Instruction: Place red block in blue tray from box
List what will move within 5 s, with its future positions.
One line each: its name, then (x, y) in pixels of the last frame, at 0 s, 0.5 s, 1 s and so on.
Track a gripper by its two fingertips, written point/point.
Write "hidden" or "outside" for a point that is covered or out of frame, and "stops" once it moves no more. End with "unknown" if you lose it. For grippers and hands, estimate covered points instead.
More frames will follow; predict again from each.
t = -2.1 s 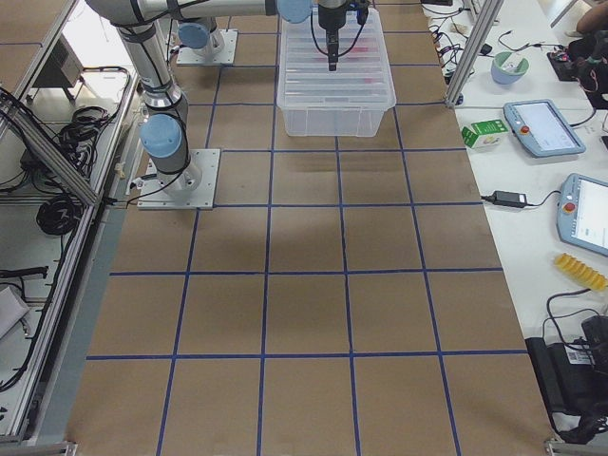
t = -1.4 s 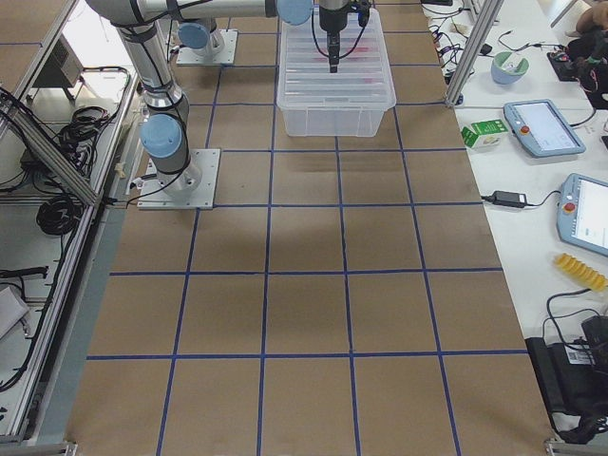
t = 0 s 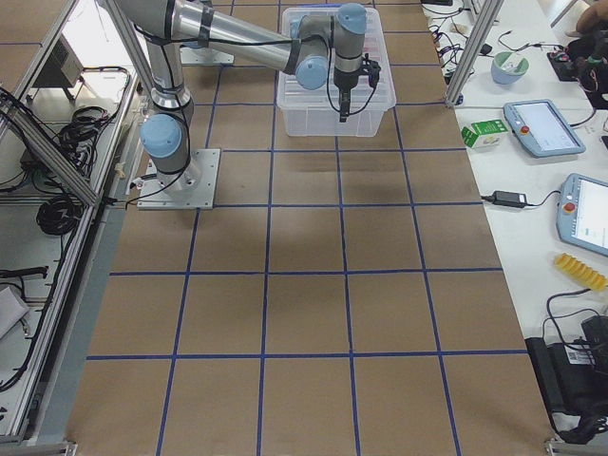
translucent ribbed box lid: (335, 57) (336, 63) (336, 70) (337, 76) (337, 82) (337, 85) stops
black robot gripper: (343, 122)/(343, 114) (344, 130)/(344, 122) (345, 138)/(345, 129) (346, 145)/(346, 137) (347, 153)/(347, 144) (347, 147)/(347, 138) (349, 130)/(349, 122) (349, 114)/(349, 107) (345, 99)/(345, 91) (341, 83)/(341, 75) (339, 76)/(339, 69)

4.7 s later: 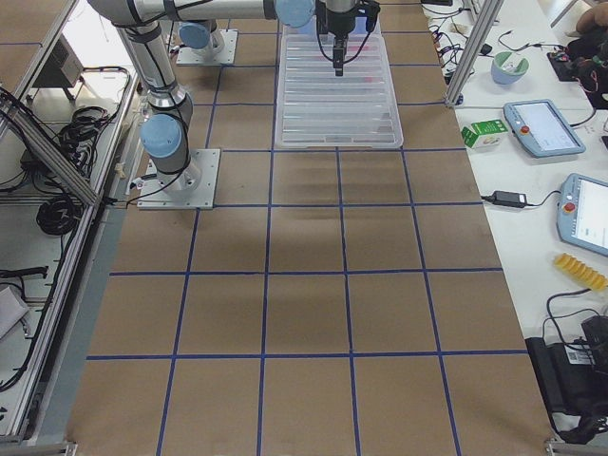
black robot gripper: (339, 76)/(339, 68) (339, 77)/(339, 69) (338, 78)/(338, 70) (338, 78)/(338, 70) (338, 77)/(338, 70) (338, 77)/(338, 70) (339, 78)/(339, 70) (339, 103)/(339, 95) (338, 131)/(338, 123) (338, 148)/(338, 140) (336, 149)/(336, 141)

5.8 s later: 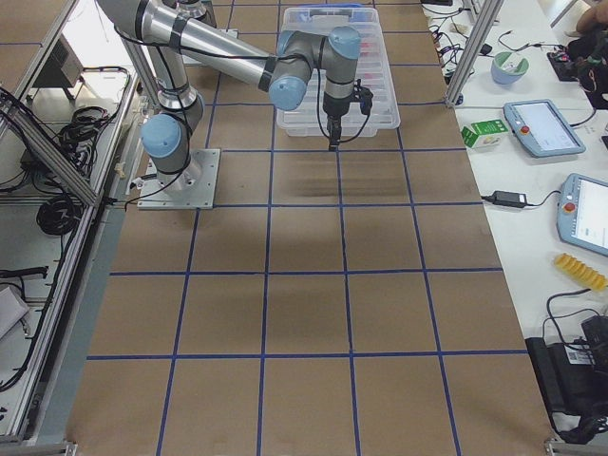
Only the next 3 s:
translucent ribbed box lid: (336, 73) (336, 65) (335, 58) stops
black robot gripper: (333, 150)/(333, 142) (333, 138)/(333, 130) (335, 126)/(335, 119) (338, 105)/(338, 98) (341, 84)/(341, 77) (342, 73)/(342, 67) (341, 72)/(341, 66)

